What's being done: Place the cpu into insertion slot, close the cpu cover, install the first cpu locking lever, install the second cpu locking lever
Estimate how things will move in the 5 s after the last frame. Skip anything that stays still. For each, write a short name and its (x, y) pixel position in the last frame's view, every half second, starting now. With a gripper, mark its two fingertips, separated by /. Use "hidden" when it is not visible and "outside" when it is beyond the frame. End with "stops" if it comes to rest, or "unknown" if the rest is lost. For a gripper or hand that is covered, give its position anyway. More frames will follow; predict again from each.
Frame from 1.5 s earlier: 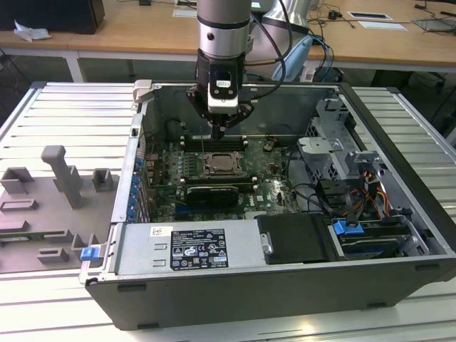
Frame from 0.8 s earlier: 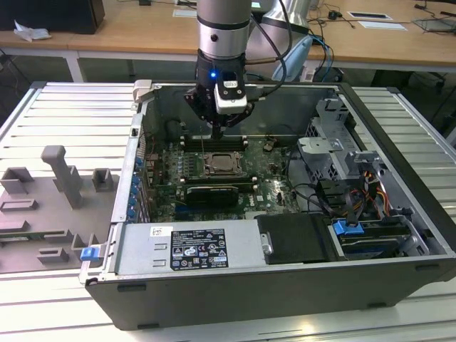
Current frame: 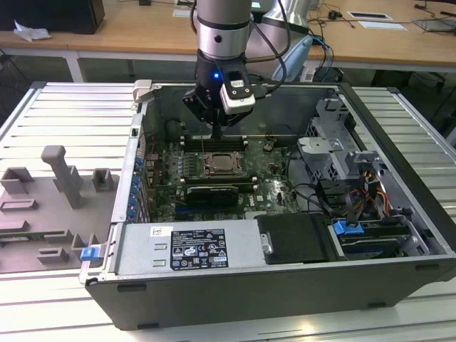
gripper: (217, 140)/(216, 140) (216, 140)/(216, 140) (216, 140)/(215, 140) (215, 140)/(215, 140) (215, 140)/(215, 140) (212, 141)/(212, 141) (207, 142)/(207, 142) (208, 143)/(207, 143) (207, 144)/(207, 144) (204, 144)/(204, 144) (200, 144)/(200, 144)

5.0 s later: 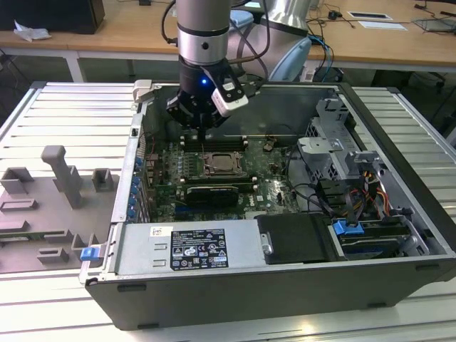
metal cpu locking lever: (202, 141) (202, 141) (202, 141) (202, 141) (202, 141) (202, 141) (208, 143) (214, 145) (218, 147) stops
gripper: (200, 144)/(200, 144) (196, 144)/(196, 144) (195, 142)/(195, 142) (195, 139)/(195, 139) (195, 139)/(195, 139) (197, 139)/(197, 139) (201, 139)/(200, 139) (203, 140)/(203, 140) (206, 141)/(206, 141) (209, 142)/(209, 142) (211, 141)/(211, 141)

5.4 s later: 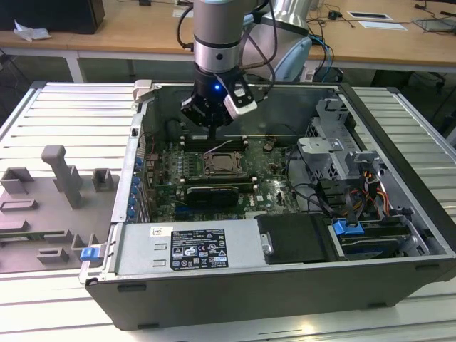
gripper: (212, 140)/(211, 140) (213, 142)/(213, 142) (215, 145)/(215, 145) (218, 146)/(218, 146) (221, 146)/(221, 146) (223, 146)/(222, 146) (225, 146)/(224, 146) (226, 147)/(226, 147) (227, 148)/(227, 148) stops

